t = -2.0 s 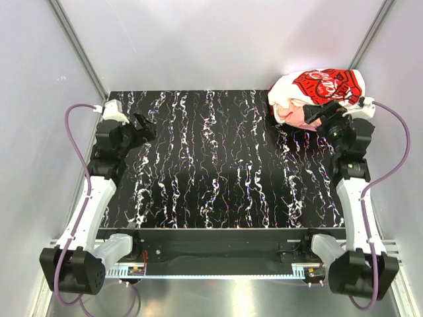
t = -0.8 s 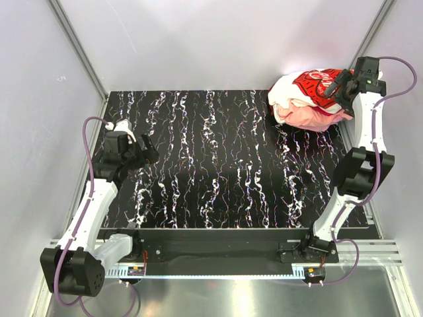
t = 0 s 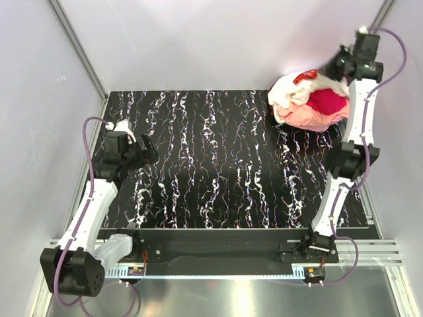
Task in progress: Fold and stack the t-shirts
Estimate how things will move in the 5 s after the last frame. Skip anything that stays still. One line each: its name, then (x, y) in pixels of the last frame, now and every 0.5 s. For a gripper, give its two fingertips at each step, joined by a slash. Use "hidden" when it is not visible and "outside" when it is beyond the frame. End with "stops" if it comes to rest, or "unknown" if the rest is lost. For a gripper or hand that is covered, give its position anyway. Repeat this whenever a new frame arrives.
white t-shirt with red print: (309, 85) (246, 76) (222, 162) (215, 187) (215, 187) (215, 187) (209, 171) (204, 151) (213, 152) (216, 151) (217, 151)
robot's left gripper: (136, 160)/(157, 154) (130, 158)/(152, 151) (131, 163)/(154, 156) (146, 173)/(167, 169) (147, 179)/(168, 175) (148, 177)/(169, 174) (145, 173)/(165, 170) (173, 163)/(192, 163) (160, 185)/(181, 180) (127, 178)/(146, 165) (102, 184)/(121, 168)
robot's right gripper: (317, 70)/(317, 70) (303, 8)/(310, 12) (280, 129)/(300, 141) (264, 166)/(284, 174) (255, 172)/(272, 180) (250, 169)/(250, 169) (208, 103)/(208, 103) (256, 130)/(256, 130) (260, 129)/(260, 129) (217, 142)/(236, 141) (155, 193)/(169, 184)

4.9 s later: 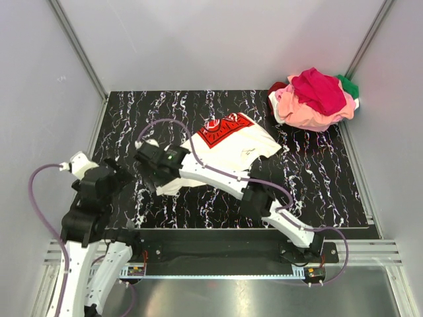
white t-shirt with red print: (217, 151) (217, 151) (217, 151) (217, 151) (217, 151) (217, 151) (225, 145) (236, 136) (238, 139) (241, 143) (243, 145)
robot's left gripper: (104, 184)/(124, 168) (101, 186)/(120, 170) (102, 185)/(121, 169) (102, 184)/(121, 169) (101, 185)/(120, 169) (101, 185)/(120, 169) (103, 183)/(122, 168) (129, 169)/(148, 161) (181, 176)/(201, 177) (184, 195)/(202, 195) (187, 194)/(200, 194)
robot's right gripper: (154, 188)/(168, 179) (151, 197)/(163, 189) (155, 196)/(162, 192) (158, 194)/(162, 192) (158, 195)/(167, 189) (170, 187)/(173, 185) (176, 182)/(176, 182) (268, 100)/(268, 100) (290, 132)/(290, 132) (305, 127)/(305, 127) (304, 127)/(304, 127)

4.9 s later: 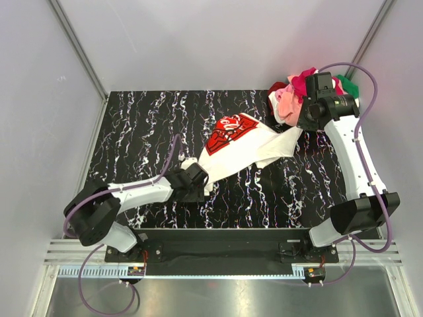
white t-shirt with red print: (243, 145) (243, 145) (243, 145) (242, 144) (211, 150) (228, 167) (227, 164) (184, 176) (180, 174) (186, 170) (206, 160)
robot's left gripper: (185, 197)/(200, 197) (189, 190)/(204, 190) (189, 192)/(202, 191) (195, 183)/(195, 183) (139, 117)/(139, 117) (82, 114)/(82, 114) (132, 86)/(132, 86) (131, 116)/(153, 115) (131, 147)/(153, 143) (141, 158)/(161, 153) (168, 145)/(187, 142)
robot's right gripper: (304, 127)/(304, 127) (302, 127)/(302, 127) (301, 128)/(301, 128) (299, 128)/(299, 128) (321, 97)/(321, 97) (400, 119)/(400, 119) (303, 33)/(303, 33) (246, 108)/(266, 111) (209, 112)/(228, 113) (199, 134)/(214, 138) (241, 114)/(254, 123)

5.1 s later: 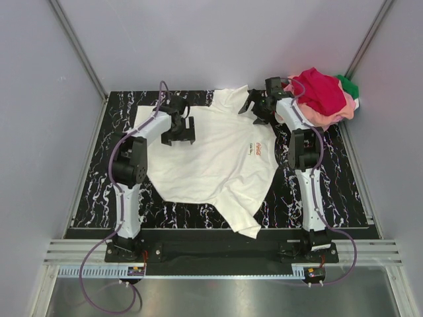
white t-shirt with red print: (213, 156) (213, 156) (213, 156) (216, 154) (222, 152) (223, 154) (224, 154) (225, 153) stops
robot's left gripper: (171, 144)/(190, 142) (141, 161)/(161, 153) (144, 181)/(161, 173) (152, 169)/(153, 169) (175, 136)/(194, 142) (154, 143)/(172, 141) (175, 147)/(186, 142) (192, 122)/(192, 122) (210, 137)/(215, 140) (168, 140)/(184, 142) (151, 160)/(167, 156)
robot's right gripper: (240, 113)/(253, 122) (235, 110)/(252, 117) (242, 141)/(260, 147) (244, 139)/(262, 145) (246, 140)/(264, 145) (246, 141)/(264, 146) (247, 142)/(266, 147) (248, 142)/(266, 147) (249, 144)/(268, 149) (242, 160)/(262, 162) (203, 212)/(223, 205)

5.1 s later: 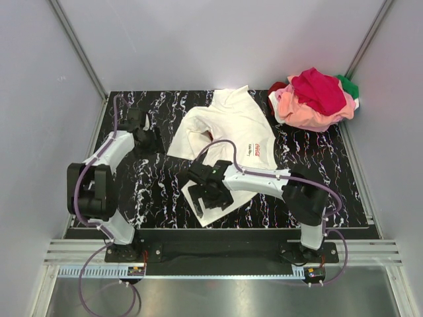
white t-shirt with red print: (228, 153) (228, 151) (229, 142) (231, 130) (237, 136) (238, 137) (235, 137) (230, 140) (227, 146) stops
robot's left gripper: (149, 157)/(165, 153) (146, 161)/(161, 157) (147, 155)/(157, 152) (178, 156)/(192, 154) (191, 138)/(204, 136) (200, 140)/(207, 139) (180, 137)/(180, 137) (146, 163)/(161, 159) (165, 182)/(180, 180) (169, 198)/(182, 196) (179, 188)/(179, 188)
robot's right gripper: (202, 216)/(222, 209) (208, 222)/(216, 218) (228, 185)/(228, 185) (293, 153)/(293, 153) (304, 151)/(304, 151) (302, 149)/(302, 149) (304, 150)/(304, 150) (301, 154)/(301, 154) (298, 156)/(298, 156) (296, 161)/(296, 161) (298, 162)/(298, 162)

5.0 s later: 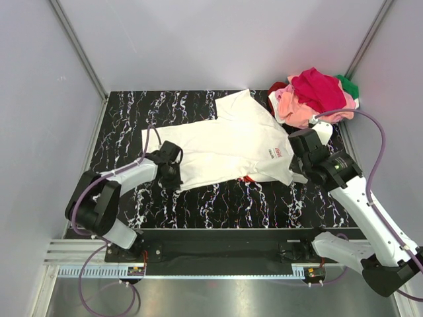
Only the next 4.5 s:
white t-shirt with red print: (227, 147) (225, 157) (221, 169) (219, 172) (219, 169) (215, 160) (213, 157) stops
robot's left gripper: (179, 188)/(179, 188) (160, 194)/(160, 194) (133, 210)/(154, 200) (153, 170)/(175, 163) (155, 155)/(173, 149) (146, 128)/(162, 121) (147, 122)/(169, 118) (213, 206)/(233, 211) (223, 220)/(240, 225) (233, 216)/(240, 218)
robot's right gripper: (298, 162)/(298, 162) (295, 181)/(295, 181) (285, 196)/(305, 209) (248, 144)/(270, 151) (240, 134)/(258, 138) (241, 114)/(256, 121) (236, 102)/(253, 108) (265, 125)/(286, 132) (272, 142)/(293, 149) (273, 144)/(295, 151)

